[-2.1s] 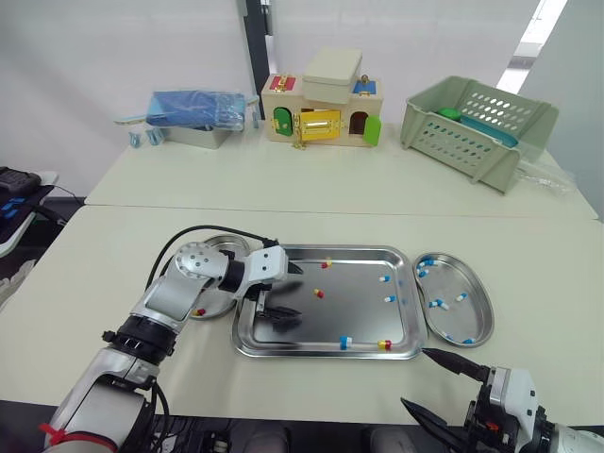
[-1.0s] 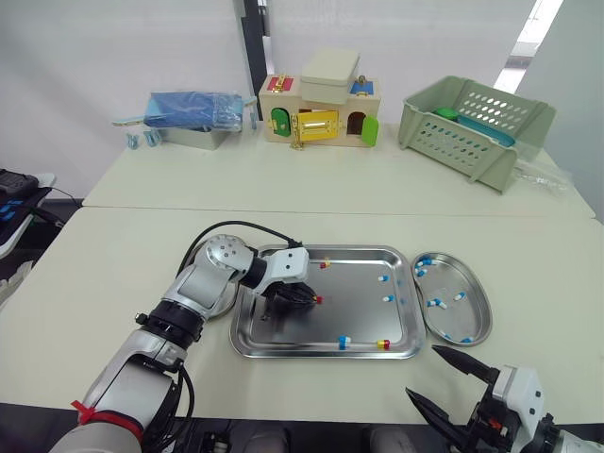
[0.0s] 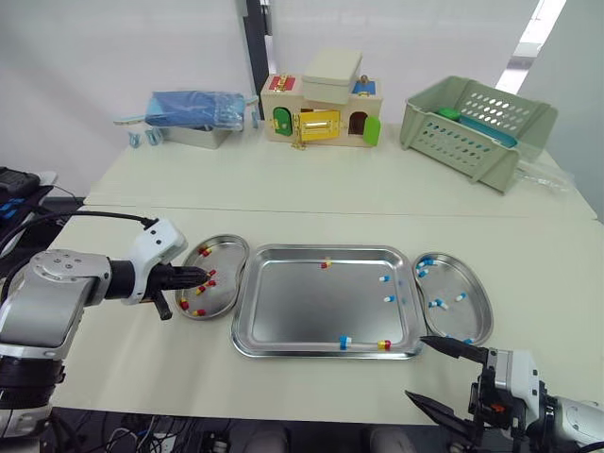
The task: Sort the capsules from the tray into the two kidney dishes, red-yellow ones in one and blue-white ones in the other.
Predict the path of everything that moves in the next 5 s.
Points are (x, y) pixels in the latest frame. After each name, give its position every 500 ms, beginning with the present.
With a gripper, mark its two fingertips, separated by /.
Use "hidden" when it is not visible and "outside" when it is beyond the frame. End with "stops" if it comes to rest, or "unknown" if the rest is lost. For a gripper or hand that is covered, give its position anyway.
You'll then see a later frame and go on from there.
red-yellow capsule: (210, 274) (202, 277) (193, 281) (185, 281) (182, 282) (183, 281) (181, 282) (183, 282) (191, 279) (187, 279) (186, 279)
left gripper: (210, 274)/(208, 279) (206, 271)/(214, 288) (202, 268)/(221, 296) (174, 261)/(194, 290) (131, 262)/(154, 292) (60, 296)/(91, 326) (67, 301)/(96, 331) (122, 302)/(146, 341) (228, 333)/(255, 394) (246, 365)/(277, 431) (250, 359)/(281, 425)
right gripper: (419, 338)/(405, 391) (419, 340)/(404, 392) (418, 343)/(403, 394) (459, 319)/(444, 364) (509, 297)/(494, 333) (549, 299)/(529, 328) (541, 297)/(524, 328) (493, 287)/(482, 327) (381, 268)/(377, 312) (355, 293)/(349, 331) (350, 314)/(344, 336)

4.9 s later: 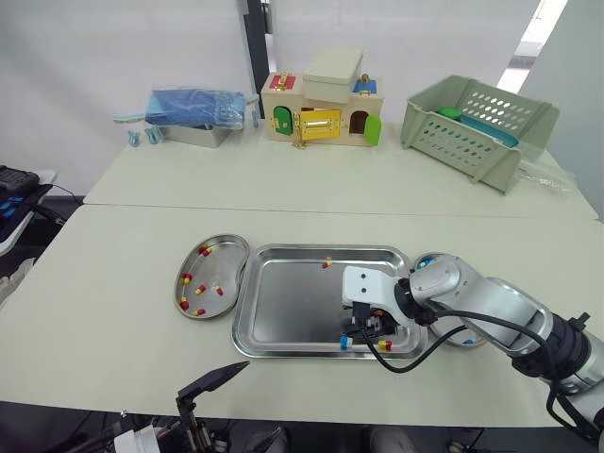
blue-white capsule: (345, 340) (345, 340) (345, 339) (345, 337) (344, 335) (343, 334) (342, 332) (348, 327) (357, 321) (445, 311) (449, 330)
left gripper: (250, 361)/(281, 427) (247, 350)/(278, 413) (246, 363)/(277, 427) (239, 376)/(269, 443) (230, 384)/(259, 451) (219, 400)/(249, 451) (228, 390)/(256, 451) (239, 374)/(267, 441) (251, 359)/(277, 426) (269, 347)/(280, 423) (271, 344)/(284, 416)
right gripper: (350, 311)/(343, 334) (347, 323)/(344, 342) (349, 331)/(347, 342) (350, 335)/(349, 342) (351, 322)/(348, 340) (345, 321)/(344, 341) (343, 328)/(343, 337) (350, 324)/(350, 330) (359, 317)/(358, 323) (444, 310)/(442, 314) (453, 303)/(446, 325)

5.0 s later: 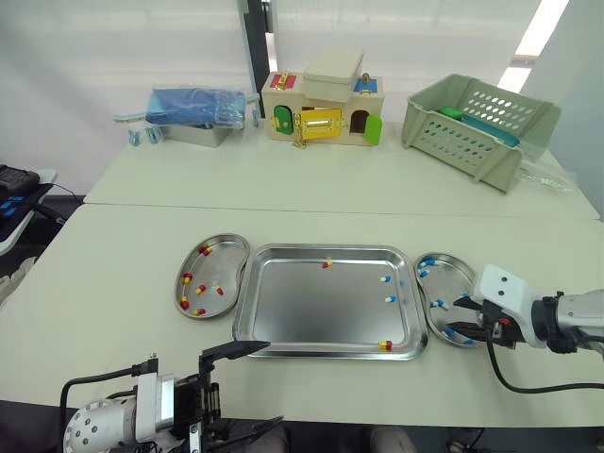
left gripper: (271, 344)/(284, 416) (277, 331)/(294, 403) (259, 317)/(279, 380) (166, 296)/(196, 335) (76, 292)/(113, 317) (141, 267)/(166, 299) (265, 243)/(276, 282) (314, 252)/(320, 280) (325, 257)/(330, 274) (328, 259)/(333, 278) (328, 266)/(329, 275)
right gripper: (453, 303)/(446, 325) (459, 292)/(447, 334) (473, 287)/(460, 328) (514, 289)/(500, 326) (542, 307)/(528, 340) (500, 332)/(488, 375) (440, 353)/(420, 402) (425, 347)/(394, 388) (420, 335)/(386, 375) stops

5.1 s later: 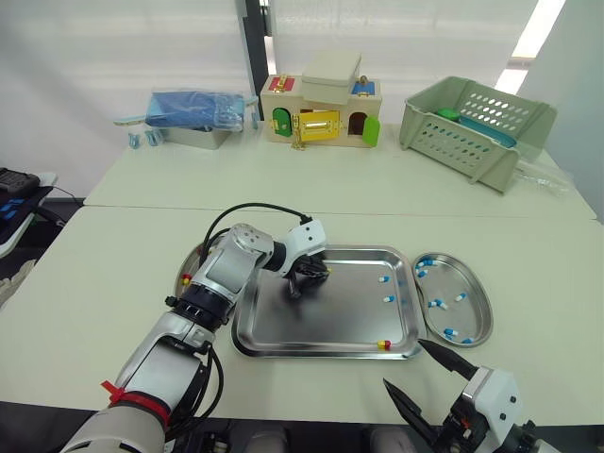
red-yellow capsule: (327, 271) (281, 270) (235, 269) (216, 274) (215, 279) stops
left gripper: (327, 268)/(328, 274) (282, 268)/(282, 273) (237, 267)/(236, 272) (220, 272)/(218, 276) (214, 268)/(225, 282) (208, 260)/(230, 282) (180, 265)/(206, 289) (134, 278)/(164, 302) (89, 291)/(123, 315) (152, 319)/(182, 359) (242, 351)/(266, 411)
right gripper: (417, 339)/(383, 378) (408, 339)/(383, 386) (400, 339)/(383, 393) (397, 341)/(383, 399) (394, 344)/(380, 402) (395, 346)/(381, 404) (426, 334)/(411, 386) (474, 313)/(457, 354) (523, 292)/(502, 322) (541, 283)/(522, 309) (553, 277)/(534, 302)

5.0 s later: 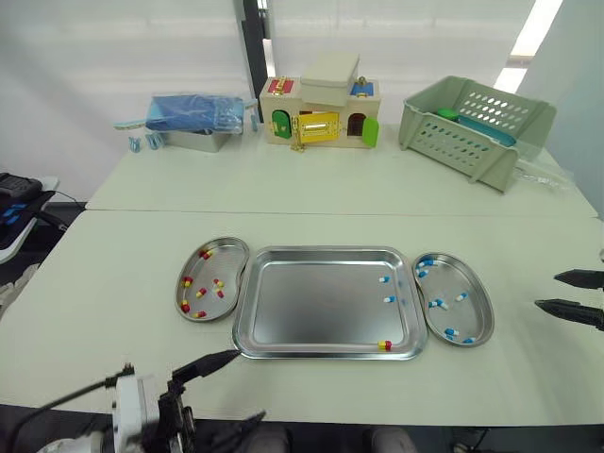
red-yellow capsule: (384, 344) (384, 344) (387, 345) (386, 345) (384, 344) (385, 344) (385, 344) (386, 344) (387, 343) (385, 337) (356, 322)
left gripper: (242, 351)/(266, 411) (253, 363)/(273, 434) (251, 333)/(270, 394) (286, 310)/(292, 364) (328, 294)/(321, 342) (360, 304)/(356, 343) (385, 313)/(385, 344) (387, 318)/(387, 346) (390, 324)/(389, 346) (390, 332)/(388, 339) (359, 319)/(357, 326)
right gripper: (553, 277)/(534, 302) (531, 266)/(522, 300) (507, 299)/(504, 343) (474, 332)/(464, 381) (445, 359)/(426, 410) (440, 361)/(420, 409) (437, 361)/(414, 406) (439, 355)/(415, 399) (440, 349)/(415, 391) (437, 346)/(411, 389) (426, 346)/(405, 395)

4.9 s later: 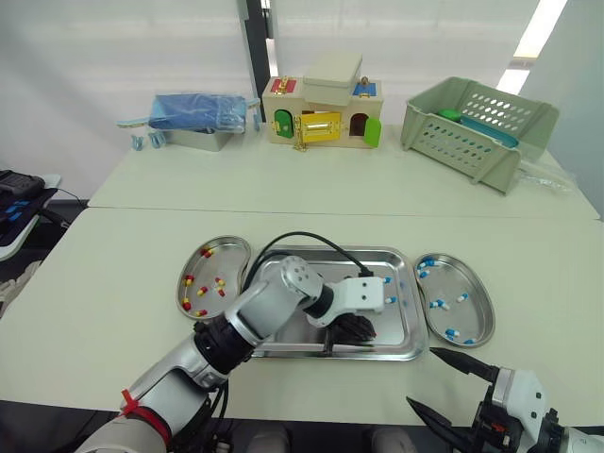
red-yellow capsule: (372, 335) (291, 271) (223, 261) (216, 263) (205, 253) (204, 252) (202, 253) (200, 254) (201, 254) (204, 253) (206, 252)
left gripper: (375, 331)/(373, 339) (295, 269)/(293, 274) (228, 260)/(226, 264) (220, 263)/(223, 270) (185, 257)/(214, 279) (92, 283)/(127, 306) (70, 300)/(104, 326) (122, 312)/(152, 349) (211, 334)/(239, 391) (248, 359)/(277, 427) (259, 367)/(286, 440)
right gripper: (428, 348)/(406, 396) (418, 336)/(403, 391) (418, 327)/(405, 381) (419, 327)/(407, 380) (434, 320)/(420, 368) (506, 295)/(489, 326) (532, 285)/(513, 313) (518, 273)/(504, 304) (457, 259)/(455, 297) (398, 271)/(402, 311) (382, 283)/(386, 318)

